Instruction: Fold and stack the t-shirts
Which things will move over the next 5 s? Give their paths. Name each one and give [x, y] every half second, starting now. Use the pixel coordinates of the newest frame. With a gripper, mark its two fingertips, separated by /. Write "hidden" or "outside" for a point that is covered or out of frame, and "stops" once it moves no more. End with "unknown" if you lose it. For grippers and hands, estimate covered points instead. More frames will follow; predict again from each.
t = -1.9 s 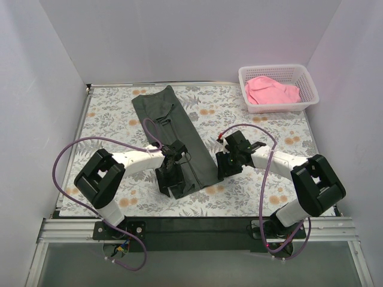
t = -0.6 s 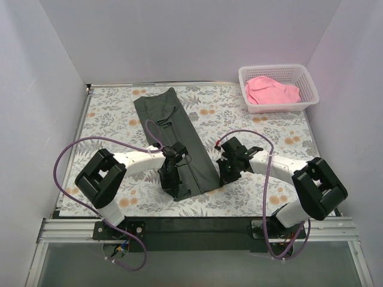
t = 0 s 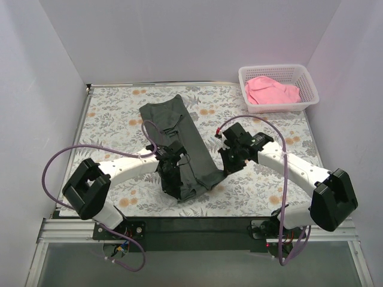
dark grey t-shirt: [181, 148] [176, 138] [174, 134] stops
robot's left gripper: [182, 198]/[182, 198] [167, 164]/[167, 164] [157, 145]/[157, 145] [155, 147]/[155, 147] [155, 145]/[155, 145] [156, 143]/[156, 143] [151, 145]/[158, 131] [162, 156]/[167, 149] [168, 162]/[173, 154] [168, 161]/[173, 154] [167, 153]/[172, 146]
robot's right gripper: [225, 174]/[225, 174] [207, 144]/[207, 144] [198, 128]/[198, 128] [196, 128]/[196, 128] [196, 127]/[196, 127] [198, 125]/[198, 125] [195, 126]/[201, 125] [188, 132]/[190, 131] [182, 133]/[183, 133] [176, 120]/[180, 119] [195, 148]/[198, 147]

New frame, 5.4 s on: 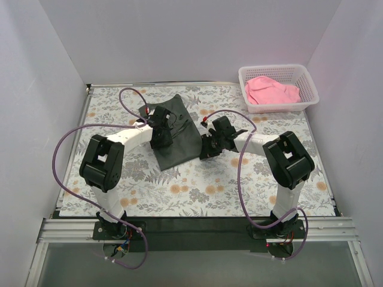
dark grey t-shirt: [174, 133] [173, 132] [172, 130] [173, 128] [174, 123] [176, 123] [181, 132] [187, 142] [191, 150] stops
robot's left gripper: [163, 147]/[168, 142] [159, 133]/[163, 128] [160, 127]/[165, 119] [175, 131]/[178, 127] [177, 116]/[181, 111] [171, 115]/[180, 102] [163, 150]/[170, 141] [167, 159]/[169, 155] [165, 179]/[171, 171] [178, 180]/[179, 179] [178, 185]/[179, 184]
robot's right gripper: [200, 157]/[201, 157] [201, 157]/[202, 157] [206, 159]/[207, 159] [209, 159]/[210, 159] [209, 159]/[211, 159] [198, 134]/[201, 133] [195, 140]/[197, 140] [203, 155]/[205, 154] [213, 176]/[216, 175] [192, 178]/[193, 178] [211, 182]/[211, 182]

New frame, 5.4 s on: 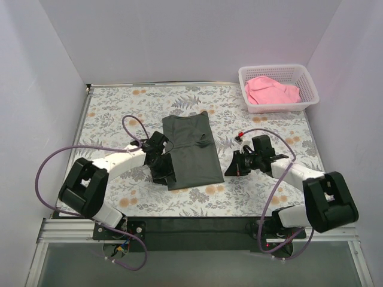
dark grey t-shirt: [191, 151] [191, 151] [191, 151] [190, 152] [191, 153] [194, 154] [196, 157] [197, 162] [197, 167] [197, 165] [197, 164]
robot's left gripper: [171, 185]/[176, 179] [164, 189]/[170, 181] [166, 190]/[172, 184] [171, 189]/[172, 188] [173, 188]/[173, 188] [172, 187]/[172, 187] [173, 189]/[173, 189] [174, 183]/[174, 183] [172, 167]/[172, 167] [171, 160]/[171, 160] [170, 160]/[170, 160]
robot's right gripper: [225, 174]/[225, 174] [223, 177]/[231, 175] [219, 178]/[227, 177] [217, 180]/[224, 178] [219, 181]/[223, 181] [222, 182]/[222, 182] [230, 190]/[230, 190] [228, 180]/[228, 180] [227, 161]/[227, 161] [219, 143]/[219, 143] [212, 141]/[212, 141]

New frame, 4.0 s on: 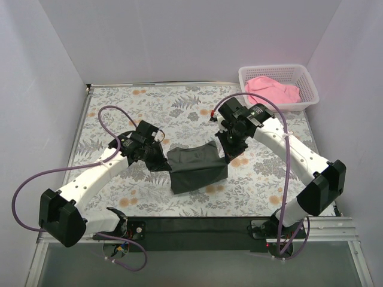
dark grey t-shirt: [197, 167] [197, 165] [197, 164] [196, 164] [194, 176] [193, 175] [194, 171] [196, 168] [196, 164] stops
robot's left gripper: [172, 167]/[172, 167] [171, 160]/[171, 160] [170, 160]/[170, 160] [171, 163]/[171, 163] [170, 170]/[170, 170] [171, 160]/[171, 160] [171, 153]/[171, 153] [174, 147]/[174, 147] [178, 142]/[178, 142] [176, 146]/[176, 146] [170, 149]/[176, 137]
robot's right gripper: [227, 161]/[227, 161] [219, 143]/[219, 143] [212, 141]/[212, 141] [214, 160]/[214, 160] [219, 176]/[219, 176] [220, 167]/[220, 167] [225, 163]/[225, 163] [227, 159]/[227, 159] [227, 153]/[227, 153] [223, 147]/[223, 147] [220, 142]/[225, 141]

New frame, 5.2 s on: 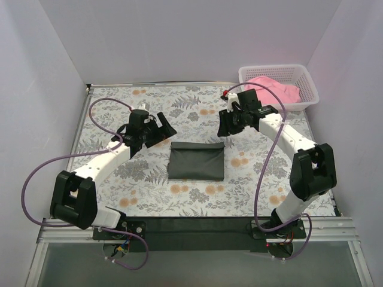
robot's left gripper: [167, 142]/[174, 128] [171, 170]/[174, 165] [173, 170]/[173, 170] [170, 156]/[176, 145] [178, 144]/[179, 143] [174, 140]/[176, 135] [179, 160]/[180, 155] [181, 159]/[183, 153] [180, 169]/[181, 166] [172, 161]/[177, 151] [152, 150]/[156, 139]
robot's right gripper: [218, 135]/[223, 133] [210, 156]/[212, 155] [213, 133]/[214, 133] [211, 139]/[213, 138] [213, 145]/[214, 145] [216, 136]/[218, 137] [213, 160]/[215, 160] [212, 160]/[213, 160] [217, 173]/[218, 173] [214, 141]/[215, 141] [218, 136]/[219, 136]

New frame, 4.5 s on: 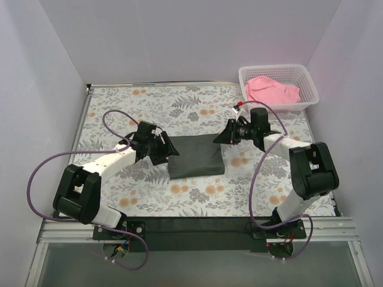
dark grey t-shirt: [195, 156] [196, 155] [197, 155] [206, 153] [235, 150] [264, 147] [283, 146] [286, 146] stops
robot's left gripper: [172, 161]/[177, 151] [152, 150]/[156, 139] [143, 150]/[151, 134] [139, 152]/[147, 136] [137, 152]/[145, 136] [136, 150]/[144, 134] [136, 150]/[145, 134] [136, 151]/[145, 134] [94, 111]/[96, 88] [65, 141]/[62, 126] [86, 135]/[87, 120]
robot's right gripper: [214, 141]/[215, 141] [218, 136]/[219, 136] [223, 135]/[230, 136] [221, 160]/[226, 160] [231, 158]/[231, 158] [286, 142]/[286, 142] [311, 152]/[311, 152] [303, 130]/[321, 135] [291, 94]/[318, 100] [310, 126]/[343, 129] [297, 127]/[329, 127]

